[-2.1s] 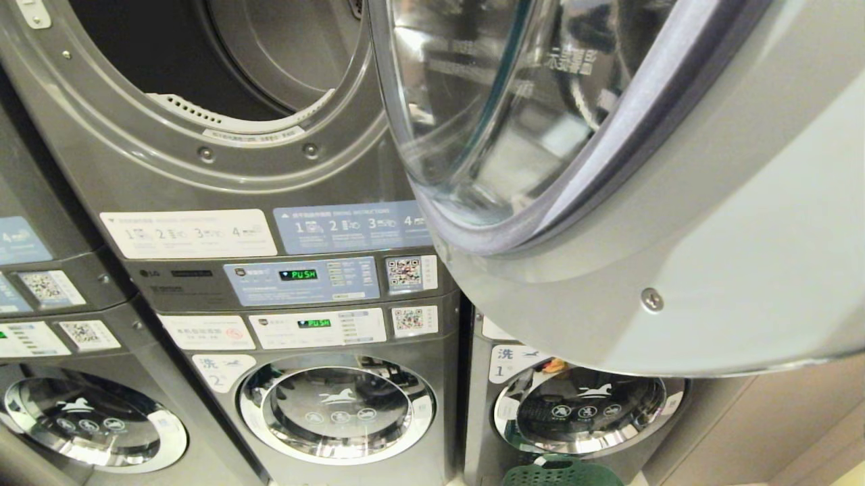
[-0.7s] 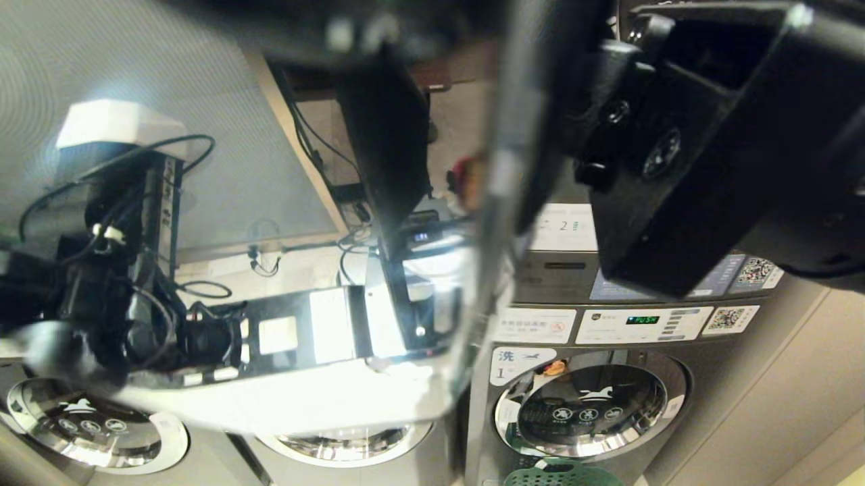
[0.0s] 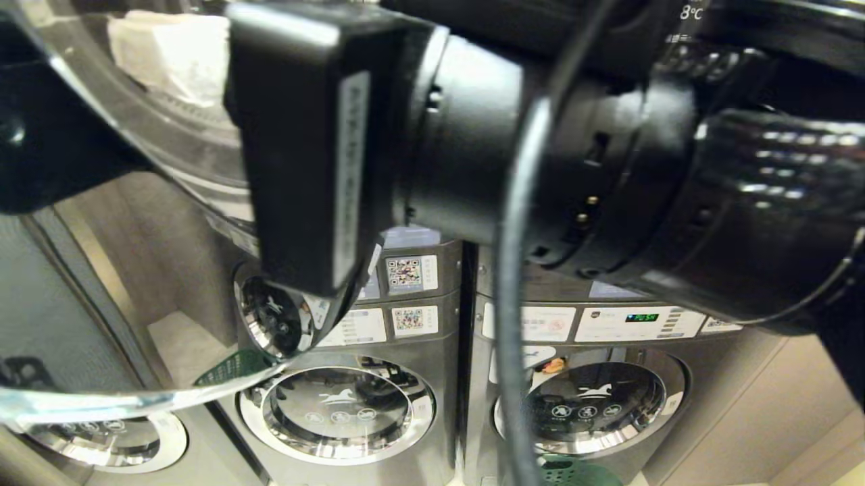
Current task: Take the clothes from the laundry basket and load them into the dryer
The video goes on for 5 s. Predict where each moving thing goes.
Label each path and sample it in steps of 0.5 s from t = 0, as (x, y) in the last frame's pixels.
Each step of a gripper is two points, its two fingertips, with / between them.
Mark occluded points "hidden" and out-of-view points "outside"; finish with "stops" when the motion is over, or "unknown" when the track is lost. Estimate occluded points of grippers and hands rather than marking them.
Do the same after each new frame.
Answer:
round dryer door: (169, 155) (161, 123) (170, 107) (173, 104) stops
right gripper: (119, 30)/(135, 40) (83, 67)/(97, 74) (277, 157)/(290, 162) (531, 307)/(548, 307) (752, 437)/(772, 433) outside outside outside outside outside outside

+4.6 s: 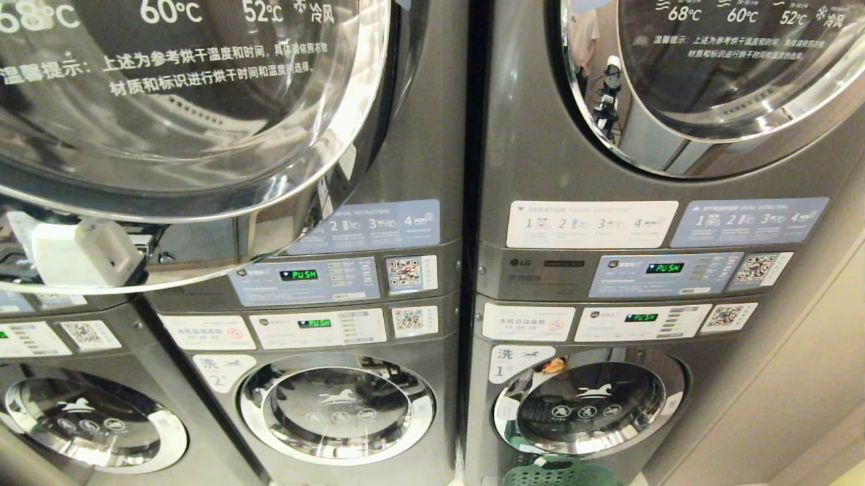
round dryer door: (176, 101) (176, 101) (176, 101) (176, 101) (176, 101) (176, 101) (169, 110) (164, 115) stops

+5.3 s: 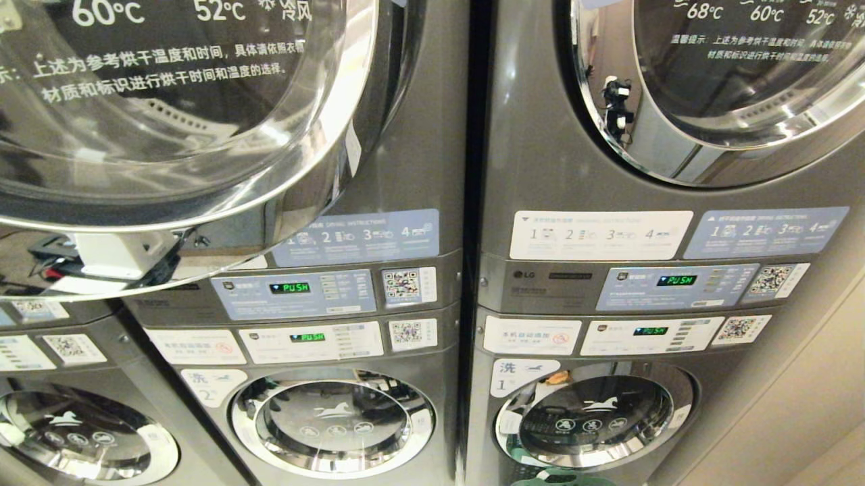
round dryer door: (160, 104) (165, 93) (172, 82) (177, 77) (180, 74) (181, 73) (173, 78) (173, 82) stops

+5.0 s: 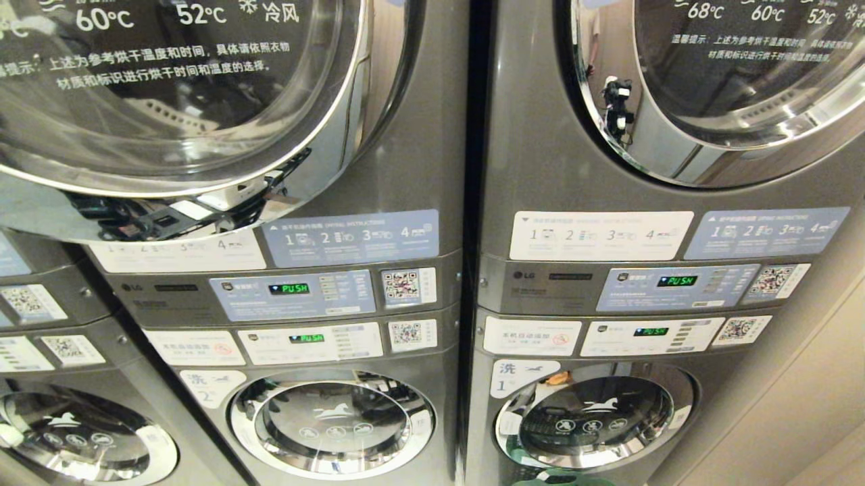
round dryer door: (172, 85) (172, 85) (177, 79) (186, 71) (197, 66) (207, 63) (213, 63) (216, 63) (217, 62) (207, 60) (210, 61)

